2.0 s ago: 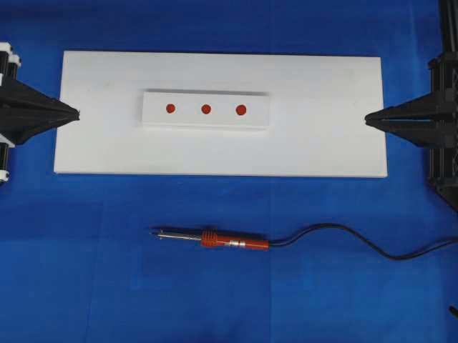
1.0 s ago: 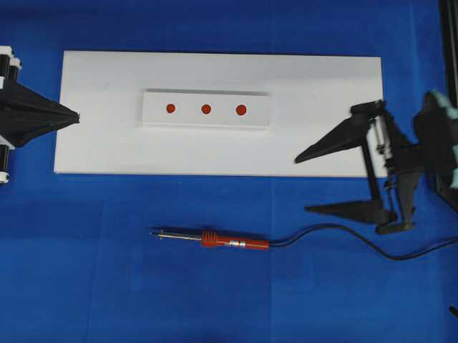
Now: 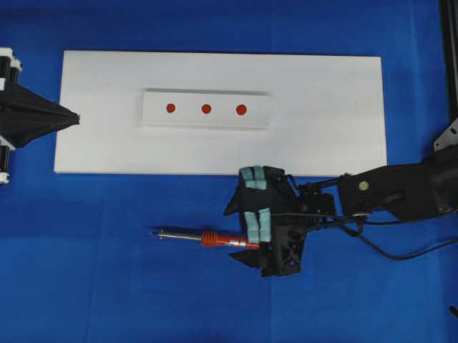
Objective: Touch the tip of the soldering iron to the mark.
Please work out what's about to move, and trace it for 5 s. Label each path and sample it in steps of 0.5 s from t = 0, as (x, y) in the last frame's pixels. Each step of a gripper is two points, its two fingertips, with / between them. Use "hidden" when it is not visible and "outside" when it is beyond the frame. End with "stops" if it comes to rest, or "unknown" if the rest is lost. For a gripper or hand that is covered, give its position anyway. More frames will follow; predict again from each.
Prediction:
red-handled soldering iron: (211, 239) (211, 239) (211, 238) (210, 233) (208, 224) (217, 188) (226, 153) (236, 107) (243, 85) (260, 94) (263, 95)
robot's right gripper: (233, 262)/(231, 215) (225, 261)/(227, 219) (228, 250)/(229, 241) (227, 247)/(228, 241) (224, 234)/(224, 227) (237, 225)/(236, 218) (242, 192)/(243, 185) (253, 112)/(254, 105) (255, 93)/(256, 86) (286, 102)/(287, 95) (290, 102)/(291, 95)

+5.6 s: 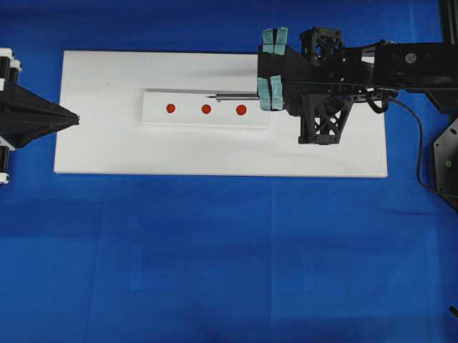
red-handled soldering iron: (267, 97) (257, 98) (237, 103) (227, 108) (227, 109) (227, 109) (228, 104) (231, 94) (233, 86) (263, 91) (279, 93)
robot's right gripper: (289, 103)/(290, 96) (280, 103)/(281, 96) (253, 106)/(254, 100) (243, 111)/(244, 105) (243, 111)/(244, 105) (243, 111)/(244, 105) (243, 111)/(244, 105) (246, 100)/(247, 94) (251, 89)/(252, 83) (278, 95)/(279, 89) (296, 98)/(297, 91)

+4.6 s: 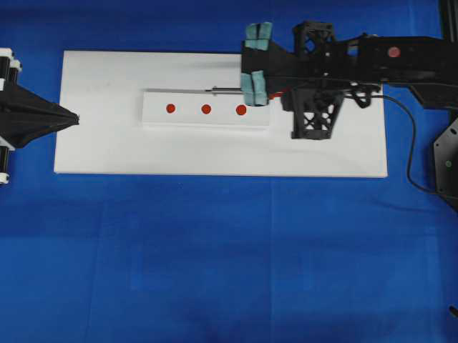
red-handled soldering iron: (271, 92) (281, 93) (281, 93) (275, 98) (269, 105) (264, 110) (263, 110) (264, 107) (265, 104) (267, 92) (277, 85)
robot's right gripper: (286, 97)/(287, 90) (296, 98)/(297, 91) (296, 98)/(297, 91) (295, 98)/(296, 92) (285, 109)/(285, 102) (279, 114)/(280, 108) (280, 114)/(280, 108) (280, 113)/(280, 107) (281, 113)/(282, 107) (283, 90)/(284, 84) (285, 87)/(286, 80)

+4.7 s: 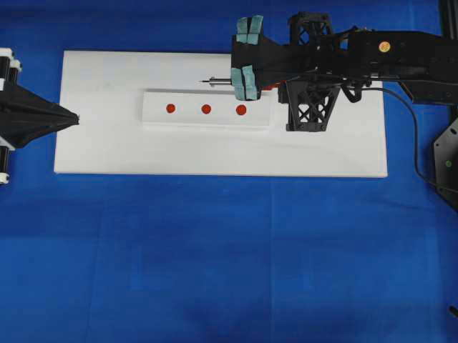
red-handled soldering iron: (268, 84) (283, 85) (299, 87) (316, 89) (316, 89) (307, 100) (303, 104) (300, 109) (300, 109) (299, 109) (304, 99)
robot's right gripper: (285, 87)/(286, 81) (296, 89)/(297, 82) (332, 94)/(333, 88) (333, 94)/(334, 88) (333, 94)/(334, 88) (322, 103)/(323, 97) (316, 110)/(317, 104) (318, 113)/(318, 107) (317, 113)/(318, 107) (317, 114)/(318, 108) (321, 105)/(322, 98)

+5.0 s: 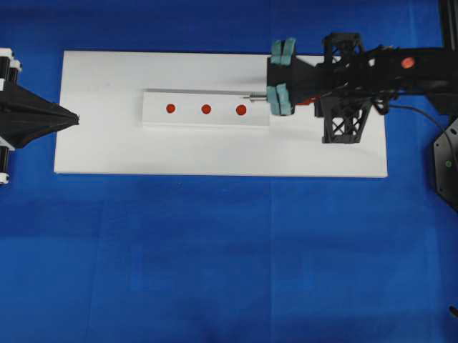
red-handled soldering iron: (304, 99) (313, 87) (313, 112) (289, 152) (254, 187) (219, 222) (206, 234) (202, 241) (201, 246) stops
robot's left gripper: (74, 115)/(74, 119) (74, 115)/(74, 119) (74, 115)/(74, 119) (73, 114)/(72, 118) (72, 113)/(72, 118) (72, 113)/(72, 118) (62, 114)/(62, 118) stops
robot's right gripper: (322, 104)/(322, 97) (334, 89)/(335, 82) (331, 108)/(332, 102) (331, 185)/(332, 178) (322, 218)/(323, 211) (248, 225)/(248, 218) (220, 226)/(221, 219) (217, 246)/(218, 240) (216, 252)/(216, 246) (215, 265)/(218, 232) (214, 270)/(218, 222)

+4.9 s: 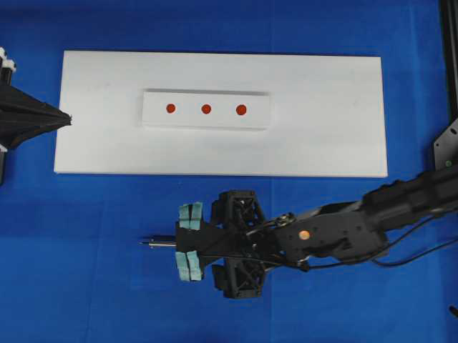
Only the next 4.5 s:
robot's right gripper: (211, 272)/(215, 225) (229, 253)/(236, 201) (221, 192)/(231, 141) (231, 131)/(245, 82) (332, 123)/(345, 71) (400, 125)/(411, 74) (396, 139)/(402, 91) stops

